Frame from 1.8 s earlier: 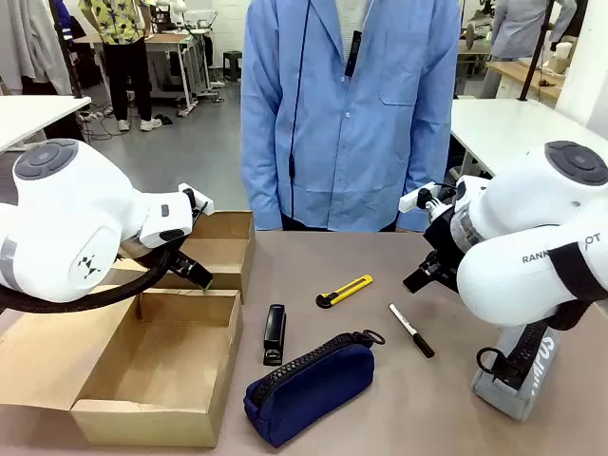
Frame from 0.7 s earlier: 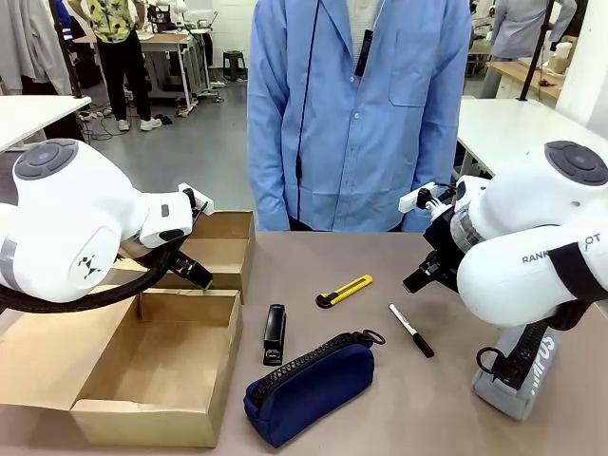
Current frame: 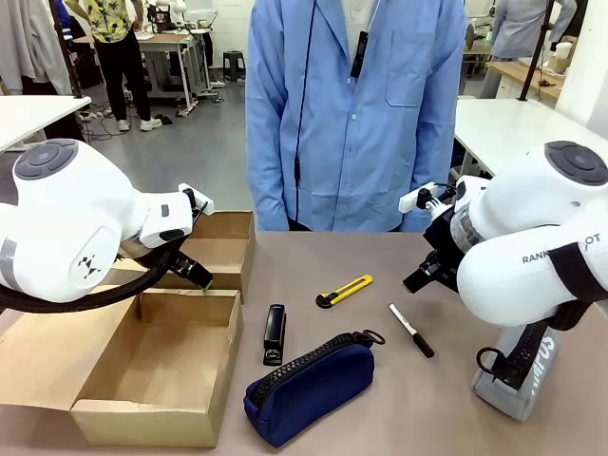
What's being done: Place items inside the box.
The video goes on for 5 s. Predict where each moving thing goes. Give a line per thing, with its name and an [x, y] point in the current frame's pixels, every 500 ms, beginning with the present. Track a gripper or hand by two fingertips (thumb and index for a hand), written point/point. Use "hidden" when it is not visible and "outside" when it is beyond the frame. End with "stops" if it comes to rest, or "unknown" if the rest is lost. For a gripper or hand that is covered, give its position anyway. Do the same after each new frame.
gray zippered pencil case: [517, 363] [517, 363] [517, 363] [517, 363] [517, 363] [517, 363] [517, 363] [507, 342] [419, 252] [317, 197] [239, 208]
hand on the left: outside outside outside outside outside outside [276, 241]/[269, 250] [284, 234]/[277, 242] [327, 199]/[320, 213] [306, 176]/[301, 198] [233, 187]/[223, 200]
hand on the right: outside outside outside outside outside [399, 199]/[398, 209] [476, 302]/[492, 318] [498, 314]/[516, 335] [408, 222]/[424, 242] [359, 177]/[365, 192] [365, 180]/[361, 191]
robot's left gripper: [208, 284]/[176, 264] [230, 267]/[196, 248] [126, 184]/[94, 187] outside outside outside stops
robot's right gripper: [437, 265]/[406, 287] [440, 255]/[407, 273] [565, 195]/[531, 194] outside outside outside outside outside outside outside outside

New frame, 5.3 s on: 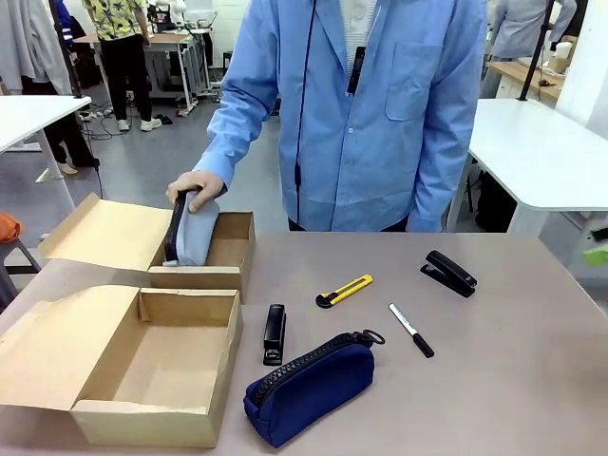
gray zippered pencil case: [192, 230] [201, 248] stops
black stapler: [449, 274] [449, 274] [449, 274] [449, 274] [449, 274] [449, 274] [453, 274] [489, 281] [538, 304] [538, 317] [485, 287]
yellow utility knife: [344, 292] [344, 292] [344, 292] [344, 292] [344, 292] [344, 292] [344, 292] [344, 292] [344, 292] [324, 272] [275, 223]
hand on the left: [192, 210]/[174, 201] [207, 241]/[182, 245] [217, 227]/[173, 234] outside outside outside outside outside [325, 254]/[317, 261] [333, 274]/[326, 285] [269, 219]/[267, 231]
robot's right gripper: [592, 239]/[585, 257] [474, 239]/[461, 259] [483, 246]/[468, 263] [459, 252]/[441, 267] [455, 260]/[434, 275] [448, 274]/[445, 276] [452, 274]/[445, 279] [474, 278]/[465, 281] [554, 323]/[543, 317] [557, 333]/[546, 326] [487, 295]/[478, 282]

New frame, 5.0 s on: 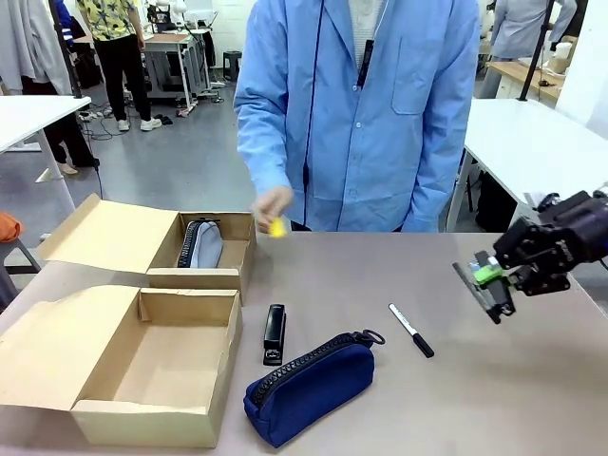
black stapler: [485, 287] [451, 284] [324, 281] [200, 345] [181, 357] [178, 358] [181, 351] [184, 389] stops
yellow utility knife: [275, 223] [229, 246] [234, 260] hidden hidden hidden hidden hidden hidden [234, 260] [234, 260]
white marker with black cap: [411, 331] [411, 331] [411, 331] hidden hidden [411, 331] [411, 331] [411, 331] [411, 331] [404, 320] [368, 269]
hand on the left: [269, 219]/[267, 231] [230, 232]/[226, 240] [237, 228]/[223, 239] outside outside outside outside outside outside outside outside
hand on the right: outside outside outside outside outside outside outside outside outside [380, 249]/[390, 256] [348, 223]/[356, 232]
robot's right gripper: [487, 295]/[478, 282] [469, 286]/[458, 274] [317, 290]/[302, 276] [188, 362]/[167, 351] [194, 353]/[174, 341] [191, 354]/[172, 345] [204, 348]/[163, 328] [202, 347]/[153, 324] [229, 337]/[175, 307] [375, 332]/[336, 293] [364, 329]/[325, 289]

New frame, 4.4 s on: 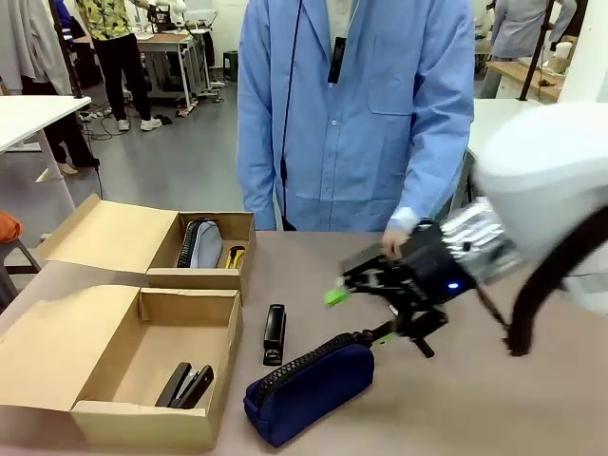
white marker with black cap: [411, 331] [376, 279] [340, 228] [299, 204] [221, 247] [223, 260] stops
hand on the left: outside outside outside [287, 202]/[279, 210] [234, 238]/[213, 246] [251, 209]/[224, 220] [287, 186]/[285, 197] outside outside outside outside
hand on the right: [386, 255]/[396, 261] [355, 228]/[363, 237] [324, 202]/[330, 213] [318, 197]/[316, 212] [394, 238]/[401, 247] outside outside outside [389, 239]/[396, 248] outside outside
robot's right gripper: [362, 337]/[321, 300] [373, 330]/[334, 290] [268, 374]/[209, 353] [345, 300]/[305, 263] [508, 236]/[502, 180] [600, 351]/outside outside outside [601, 333]/outside [496, 312]/[478, 282] [507, 342]/[493, 343]

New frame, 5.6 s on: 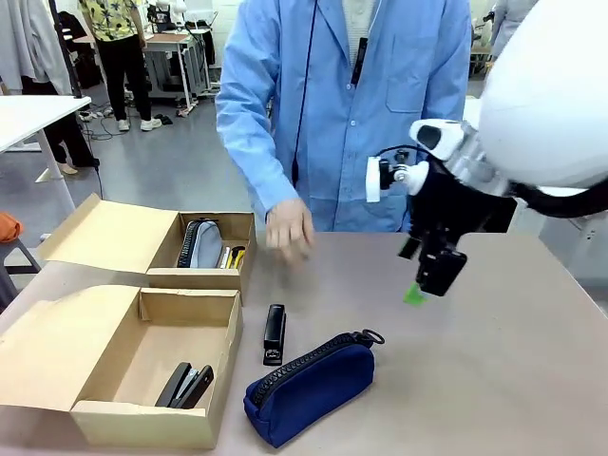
black stapler: [275, 334] [275, 334] [269, 306] [233, 206] [221, 228] [225, 248] stops
navy blue zippered pencil case: [310, 389] [310, 389] [310, 389] [310, 389] [310, 389] [310, 389] [310, 389] [310, 389] [309, 388] [311, 380] [332, 360]
hand on the left: [313, 244]/[301, 258] [300, 336]/[280, 351] [279, 309]/[271, 325] [229, 213]/[222, 224] [223, 231]/[213, 234] [237, 253]/[226, 258] [241, 235]/[223, 242] [243, 196]/[212, 202] [277, 202]/[269, 206] outside outside
robot's right gripper: [403, 258]/[407, 299] [511, 193]/[517, 233] [536, 199]/[547, 236] [532, 196]/[541, 233] [380, 224]/[402, 266] [312, 290]/[349, 326] [312, 326]/[344, 360] [312, 348]/[342, 380] [320, 361]/[329, 370] [323, 357]/[330, 365] [353, 339]/[355, 342]

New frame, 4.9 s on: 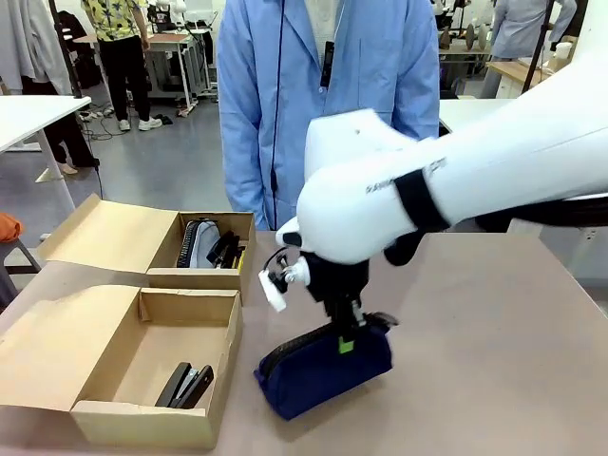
navy blue zippered pencil case: [324, 366] [363, 335] [403, 304] [314, 315] [438, 278] [513, 299] [511, 300] [424, 303] [364, 304] [287, 305] [133, 337]
cardboard box with hinged lid: [160, 249] [160, 249] [160, 249] [160, 249] [160, 249] [189, 232] [200, 245] [201, 253] stops
hand on the left: outside outside outside outside [144, 181]/[148, 203] [160, 128]/[164, 152] [240, 193]/[228, 191] [254, 211]/[244, 221] [273, 195]/[267, 205] outside outside
hand on the right: outside outside [374, 211]/[379, 223] [210, 195]/[197, 213] [110, 224]/[92, 263] [140, 166]/[108, 217] [222, 230]/[224, 243] [234, 263]/[241, 269] [265, 240]/[272, 248] outside outside
robot's right gripper: [339, 349]/[341, 352] [457, 290]/[457, 293] [453, 293]/[452, 296] [316, 309]/[310, 309] [443, 280]/[437, 277] [523, 300]/[518, 295] [522, 301]/[517, 296] [446, 304]/[440, 301] [389, 307]/[382, 304] [309, 292]/[302, 289] [155, 329]/[148, 327]

